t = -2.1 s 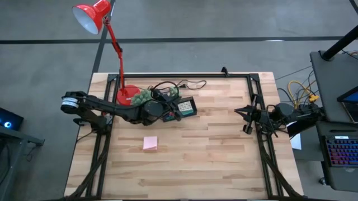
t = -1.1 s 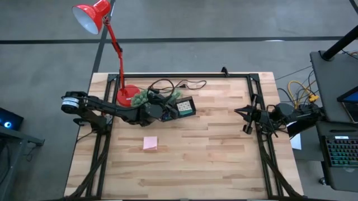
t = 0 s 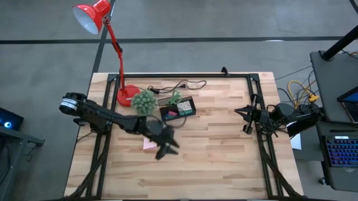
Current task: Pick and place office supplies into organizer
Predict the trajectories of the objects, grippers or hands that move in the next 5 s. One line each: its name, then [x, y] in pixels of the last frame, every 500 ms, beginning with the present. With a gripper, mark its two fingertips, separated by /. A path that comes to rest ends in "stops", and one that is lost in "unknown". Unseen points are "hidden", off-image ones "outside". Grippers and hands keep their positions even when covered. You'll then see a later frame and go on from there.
pink sticky note pad: [150, 143] hidden hidden hidden hidden hidden hidden hidden [186, 127] [191, 114] [191, 109]
robot's left gripper: [181, 145]/[179, 151] [160, 153]/[161, 159] [154, 150]/[155, 156] [153, 147]/[155, 153] [153, 146]/[154, 152] [153, 148]/[153, 148] [153, 149]/[153, 149] [158, 147]/[158, 147] [182, 135]/[182, 135] [191, 114]/[191, 114] [193, 109]/[193, 109]

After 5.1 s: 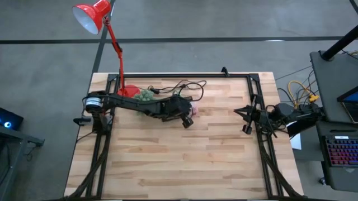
pink sticky note pad: [191, 108] [186, 108] [185, 106] [185, 106] [184, 106] [184, 106] [184, 106] hidden hidden hidden [184, 106]
robot's left gripper: [192, 108]/[192, 108] [188, 106]/[188, 106] [186, 105]/[186, 105] [185, 105]/[185, 105] [185, 105]/[185, 105] [185, 106]/[186, 107] [185, 105]/[189, 111] [188, 102]/[191, 110] [198, 110]/[201, 118] [206, 115]/[206, 118] [200, 117]/[200, 117]

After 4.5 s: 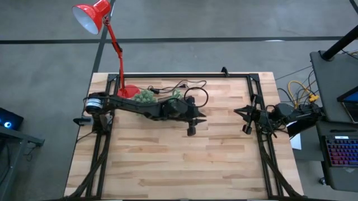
robot's left gripper: [206, 115]/[206, 118] [200, 117]/[200, 117] [173, 114]/[173, 114] [150, 114]/[150, 114] [145, 115]/[145, 115] [140, 113]/[140, 113] stops
robot's right gripper: [233, 111]/[233, 111] [233, 111]/[233, 111] [233, 111]/[233, 111] [233, 111]/[233, 111] [233, 111]/[233, 111] [233, 111]/[233, 111] [229, 112]/[229, 112] [223, 118]/[223, 118] [225, 107]/[225, 107] stops

